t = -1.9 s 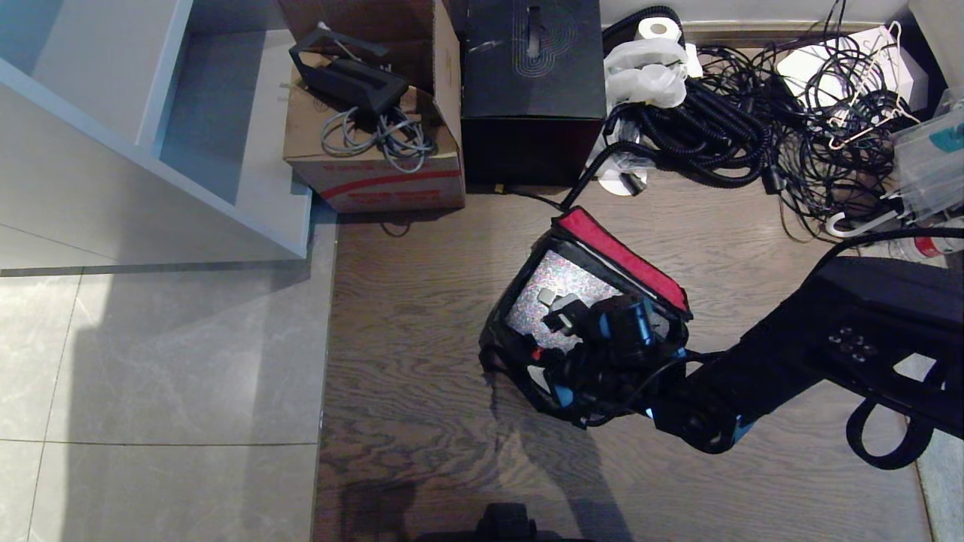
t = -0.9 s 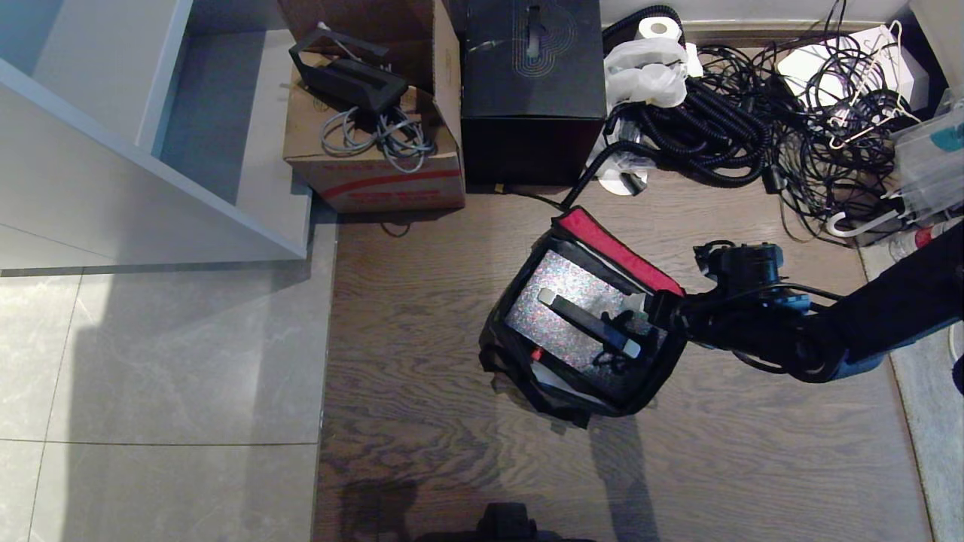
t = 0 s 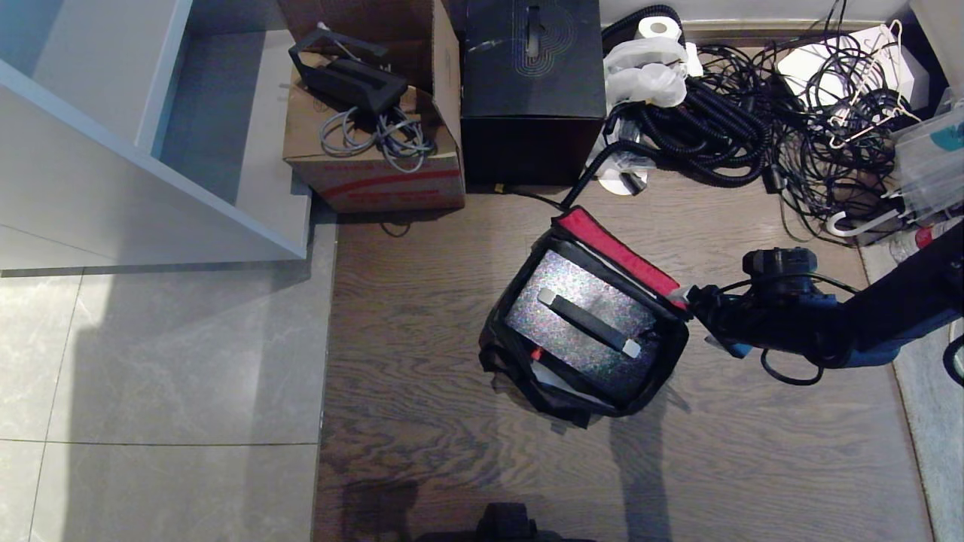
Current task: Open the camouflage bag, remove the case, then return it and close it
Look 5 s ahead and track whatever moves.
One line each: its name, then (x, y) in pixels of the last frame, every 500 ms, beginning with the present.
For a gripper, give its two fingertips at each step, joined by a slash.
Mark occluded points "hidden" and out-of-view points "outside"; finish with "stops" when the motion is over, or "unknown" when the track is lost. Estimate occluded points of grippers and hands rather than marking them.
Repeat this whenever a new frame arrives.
camouflage bag with red-lined lid: (584, 321) (584, 321) (584, 321) (584, 321) (585, 321) (588, 323) (597, 320) (604, 308) (596, 333) (598, 334) (581, 349)
glittery black case with handle: (587, 324) (587, 324) (587, 324) (587, 324) (587, 324) (587, 324) (587, 325) (584, 336) (578, 352) stops
robot's right gripper: (668, 300)/(708, 339) (662, 287)/(693, 331) (663, 288)/(691, 333) (672, 295)/(691, 327) (681, 312)/(682, 314) (696, 321)/(697, 322) (697, 334)/(699, 335) (677, 368)/(679, 368) (663, 400)/(664, 400) (628, 422)/(629, 422) (671, 368)/(673, 368)

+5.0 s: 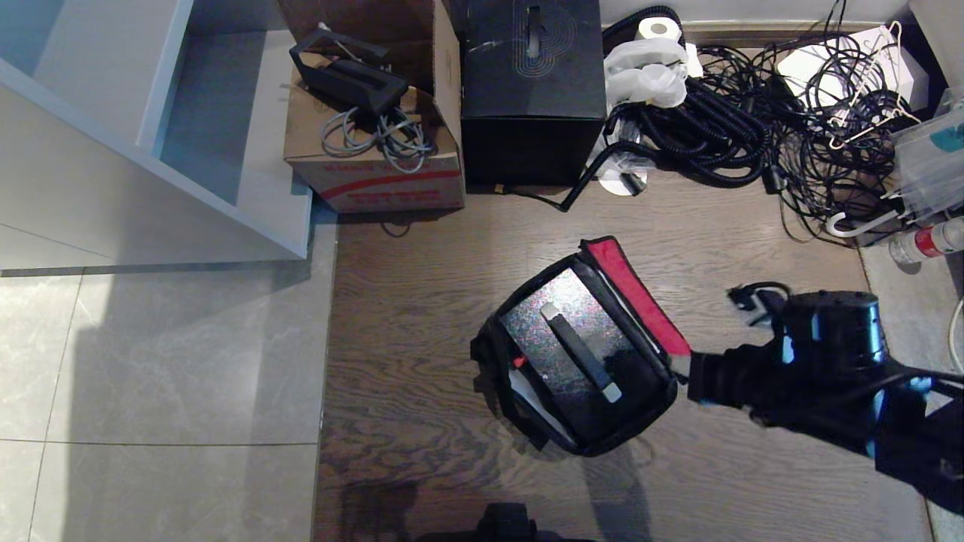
robot's right gripper: (671, 368)/(673, 368) (715, 342)/(745, 359) (679, 331)/(712, 367) (666, 340)/(701, 380) (662, 335)/(694, 377) (672, 344)/(687, 365) (696, 345)/(697, 346) (725, 338)/(726, 339) (732, 354)/(741, 360) (702, 336)/(731, 367) (673, 334)/(701, 374)

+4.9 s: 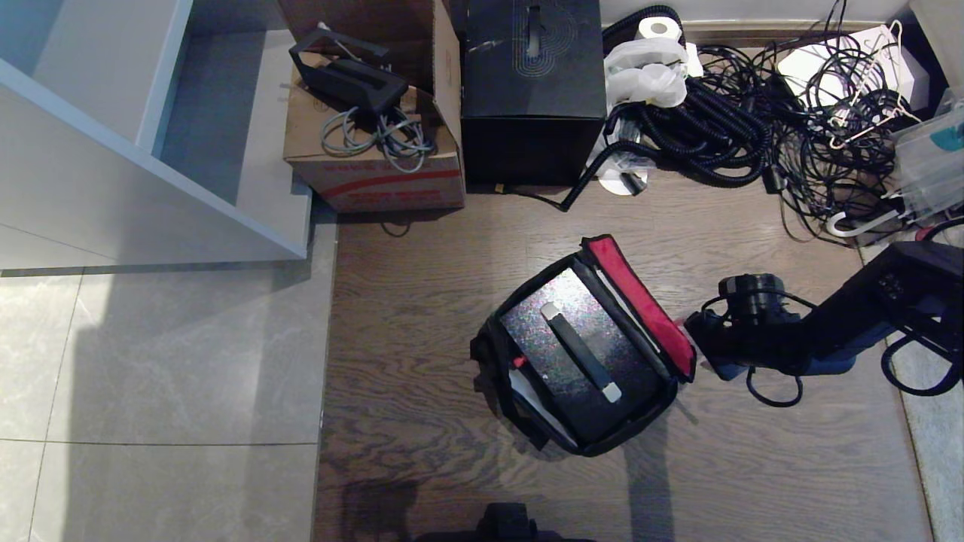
robot's right gripper: (679, 329)/(707, 367) (670, 346)/(702, 390) (667, 333)/(695, 378) (667, 330)/(692, 371) (681, 346)/(683, 350) (698, 336)/(698, 337) (694, 334)/(695, 335) (660, 369)/(661, 370) (637, 376)/(659, 391) (603, 400)/(646, 429) (619, 411)/(673, 448)

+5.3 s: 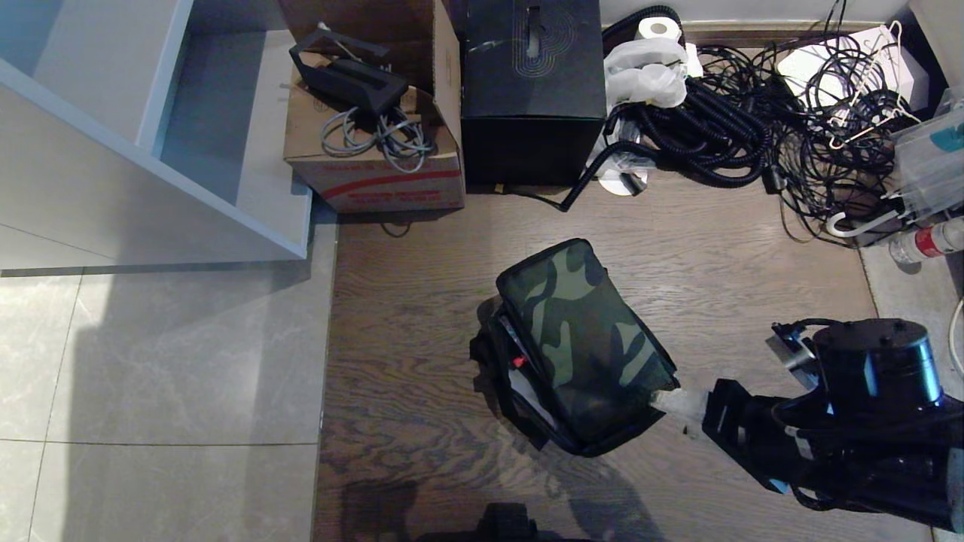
robot's right gripper: (652, 409)/(686, 435) (669, 335)/(670, 336) (623, 268)/(624, 268) (603, 279)/(604, 280) (582, 334)/(583, 335) (637, 315)/(638, 316) (783, 366)/(785, 367) outside (951, 536)/(953, 536) outside outside

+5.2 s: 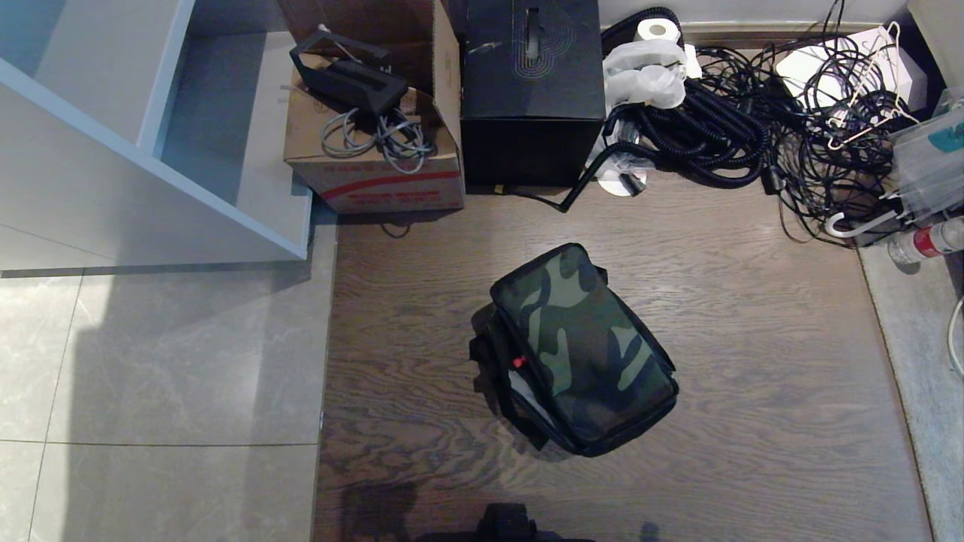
camouflage bag with red-lined lid: (575, 351) (573, 358) (571, 365) (568, 377) (565, 395) (562, 414) (560, 434) (559, 455) (559, 473) (559, 491) (559, 497)

